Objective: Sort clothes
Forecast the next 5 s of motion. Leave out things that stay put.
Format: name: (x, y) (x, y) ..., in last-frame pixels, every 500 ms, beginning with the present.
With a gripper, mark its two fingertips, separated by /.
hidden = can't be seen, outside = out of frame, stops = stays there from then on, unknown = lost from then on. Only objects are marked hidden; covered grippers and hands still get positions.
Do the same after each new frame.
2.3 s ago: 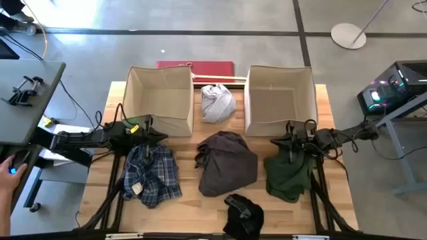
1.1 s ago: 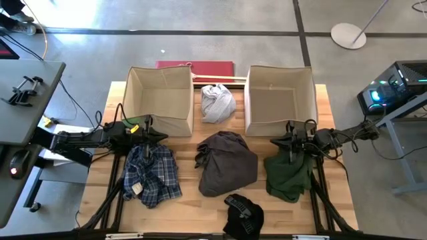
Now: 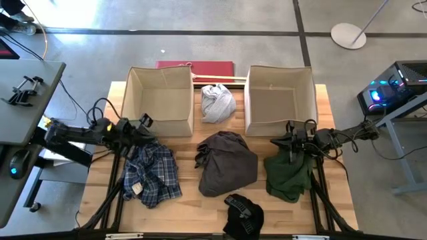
blue plaid shirt: (152, 173) (152, 173) (152, 173) (152, 173) (159, 170) (171, 164) (183, 159) (164, 80) (150, 53) (151, 80) (154, 109)
robot's left gripper: (157, 138)/(157, 138) (185, 140)/(185, 140) (159, 161)/(159, 161) (141, 160)/(149, 163) (146, 170)/(158, 173) (161, 163)/(162, 163) (178, 148)/(178, 148) (151, 75)/(151, 75) (135, 35)/(135, 35) (153, 95)/(153, 95) (157, 96)/(160, 99)

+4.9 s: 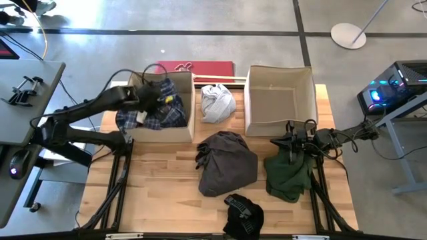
robot's left gripper: (156, 102)/(158, 104) (148, 96)/(154, 100) (155, 110)/(155, 111) (153, 86)/(155, 88) (163, 91)/(166, 96) (184, 116)/(184, 121) (191, 128)/(191, 133) (193, 140)/(193, 145) (202, 150)/(202, 155) (219, 162)/(219, 167) (220, 161)/(220, 167)

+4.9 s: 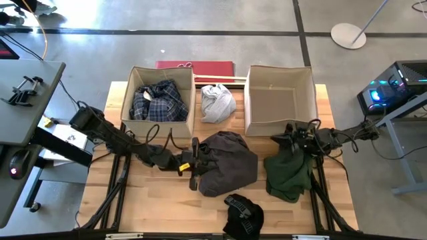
black garment with grey lettering: (244, 217) (244, 217) (244, 217) (243, 217) (241, 208) (232, 165) (220, 131) (215, 128) (212, 138) (203, 130) (176, 101)
robot's left gripper: (220, 161)/(220, 166) (220, 161)/(220, 166) (219, 159)/(219, 164) (216, 165)/(216, 170) (213, 169)/(214, 174) (185, 150)/(187, 156) (171, 120)/(174, 124) (197, 129)/(199, 137) (213, 126)/(217, 139) (214, 135)/(214, 136) (172, 90)/(173, 90)
robot's right gripper: (270, 137)/(270, 137) (281, 143)/(281, 143) (258, 171)/(257, 167) (250, 218)/(246, 205) (243, 211)/(243, 208) (237, 151)/(238, 150) (225, 122)/(225, 121) (219, 131)/(219, 130) (217, 136)/(216, 135) (219, 145)/(217, 136) (233, 136)/(232, 123)

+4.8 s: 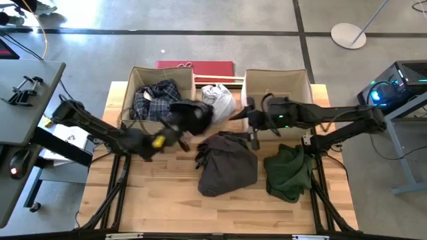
black garment with grey lettering: (191, 117) (153, 78) (171, 98) (175, 100) stops
dark grey garment: (226, 163) (226, 163) (226, 163) (226, 163) (226, 163) (226, 163) (217, 167) (217, 161) (213, 163) (211, 173) (210, 173)
robot's left gripper: (191, 113)/(192, 113) (155, 76)/(156, 77) (164, 95)/(168, 98) (171, 90)/(179, 98) (172, 99)/(179, 107) (184, 132)/(187, 143) (182, 141)/(185, 153) (191, 151)/(193, 165) (212, 154)/(214, 167) (205, 175)/(204, 187) (201, 182)/(201, 184)
robot's right gripper: (231, 134)/(230, 121) (234, 144)/(233, 131) (235, 148)/(233, 135) (231, 152)/(230, 139) (225, 167)/(221, 156) (226, 179)/(223, 165) (220, 184)/(218, 176) (218, 166)/(218, 164) (214, 169)/(214, 167) (207, 184)/(207, 182) (210, 185)/(209, 178)

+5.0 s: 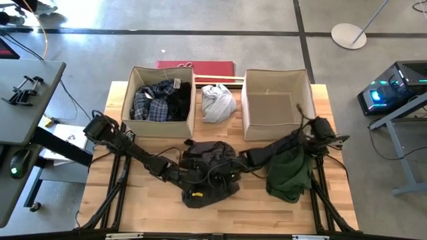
dark grey garment: (210, 173) (205, 158) (192, 116) (170, 84) (162, 85) (159, 95) (158, 96) (159, 98) (163, 100) (165, 101) (170, 101)
robot's left gripper: (201, 182)/(201, 184) (200, 174)/(200, 175) (168, 94)/(169, 95) (140, 52)/(142, 53) (164, 95)/(164, 95) (155, 109)/(157, 110) (164, 88)/(171, 94) (154, 87)/(160, 91) (171, 104)/(173, 106) (160, 81)/(164, 83) (163, 103)/(163, 103)
robot's right gripper: (210, 185)/(209, 178) (232, 159)/(233, 150) (243, 160)/(246, 152) (243, 157)/(247, 149) (242, 148)/(246, 141) (239, 146)/(243, 139) stops

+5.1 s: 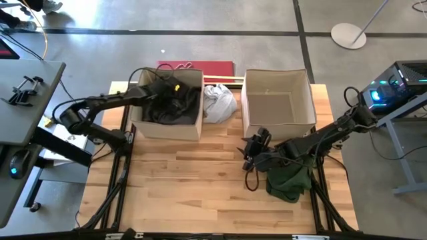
dark green garment: (288, 173) (287, 174) (285, 176) (261, 169) (229, 156) (219, 157) (221, 162) (219, 165) (204, 157) (176, 95) (171, 98)
robot's left gripper: (167, 104)/(167, 104) (171, 90)/(171, 90) (174, 99)/(174, 99) (183, 108)/(183, 108) (204, 146)/(204, 147) (226, 152)/(224, 164) (224, 160)/(221, 174) (216, 173)/(216, 176) (207, 150)/(207, 152) (161, 82)/(163, 84) (154, 88)/(156, 90)
robot's right gripper: (238, 147)/(241, 140) (267, 170)/(271, 164) (275, 181)/(284, 174) (253, 171)/(254, 171) (226, 150)/(226, 150) (223, 156)/(223, 156) (223, 164)/(223, 163) (222, 166)/(222, 162) (235, 158)/(237, 150) stops

